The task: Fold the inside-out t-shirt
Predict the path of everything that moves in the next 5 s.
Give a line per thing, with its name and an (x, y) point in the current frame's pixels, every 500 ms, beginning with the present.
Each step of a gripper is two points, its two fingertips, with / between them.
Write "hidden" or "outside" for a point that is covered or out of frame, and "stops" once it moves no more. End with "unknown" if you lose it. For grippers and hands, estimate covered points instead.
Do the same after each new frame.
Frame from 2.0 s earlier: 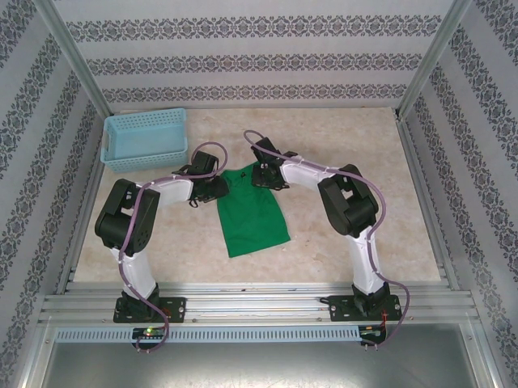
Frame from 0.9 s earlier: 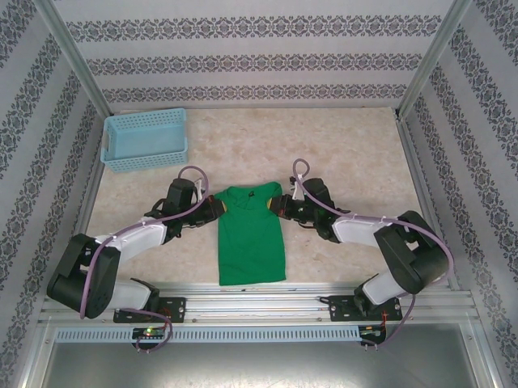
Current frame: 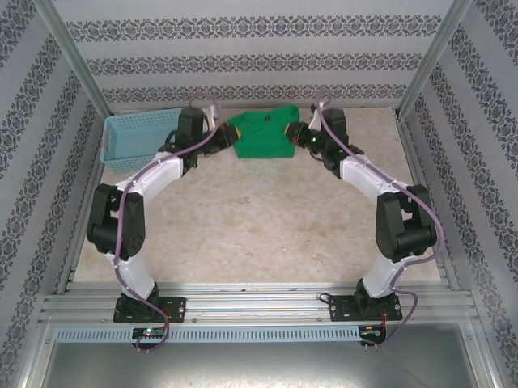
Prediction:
green t-shirt: (264, 133) (265, 206) (266, 203) (267, 201) (268, 199) (270, 200) (270, 199) (270, 196) (270, 195) (270, 195) (312, 168)
robot's left gripper: (238, 133)/(238, 133) (246, 213)/(246, 213) (238, 195)/(239, 195) (237, 195)/(238, 195) (217, 189)/(229, 185) (239, 197)/(250, 195) (236, 193)/(247, 191) (245, 188)/(253, 186) (225, 174)/(240, 170) (191, 193)/(215, 189) (181, 193)/(207, 190)
robot's right gripper: (287, 129)/(287, 129) (286, 202)/(286, 203) (287, 189)/(287, 189) (286, 193)/(286, 193) (289, 186)/(304, 191) (278, 199)/(291, 201) (286, 191)/(301, 195) (285, 180)/(294, 183) (274, 177)/(297, 177) (258, 207)/(283, 204) (302, 174)/(324, 174)

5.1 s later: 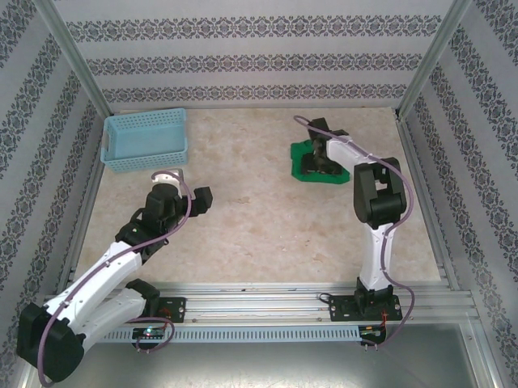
green t-shirt: (321, 162) (349, 157) (362, 143) (365, 139) stops
robot's left gripper: (180, 192)/(206, 190) (178, 193)/(204, 191) (179, 195)/(206, 193) (174, 194)/(203, 192) (155, 191)/(185, 186) (141, 187)/(172, 182) (142, 187)/(171, 184) (148, 181)/(176, 179) stops
robot's right gripper: (308, 172)/(330, 172) (338, 167)/(362, 167) (350, 147)/(375, 148) (350, 143)/(375, 143) (348, 142)/(377, 143) (339, 165)/(370, 169) (339, 179)/(368, 182) (341, 173)/(369, 175) stops

